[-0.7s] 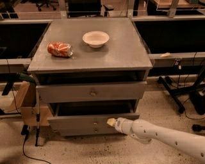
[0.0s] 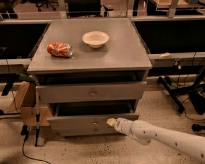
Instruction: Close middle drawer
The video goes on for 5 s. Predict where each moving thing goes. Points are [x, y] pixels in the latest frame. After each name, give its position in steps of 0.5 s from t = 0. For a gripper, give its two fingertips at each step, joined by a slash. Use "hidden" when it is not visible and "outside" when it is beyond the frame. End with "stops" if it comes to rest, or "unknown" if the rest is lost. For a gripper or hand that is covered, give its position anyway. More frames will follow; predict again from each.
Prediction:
robot gripper: [108, 120]/[107, 122] [109, 120]/[108, 122] [111, 121]/[110, 123] [114, 121]/[113, 124] [117, 122]/[115, 124] [118, 120]/[116, 123] [118, 120]/[116, 123] [118, 120]/[116, 123] [117, 120]/[115, 122] [117, 119]/[115, 122] [116, 118]/[114, 121]

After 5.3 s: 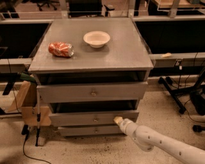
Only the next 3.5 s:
grey drawer with small knob: [94, 115] [94, 114] [94, 113] [94, 111] stops
robot gripper: [116, 117]/[114, 120] [115, 116]/[113, 119] [114, 115]/[112, 117] [113, 113]/[111, 116] [112, 113]/[110, 115] [112, 113]/[110, 115] [113, 113]/[111, 115] [114, 112]/[112, 115]

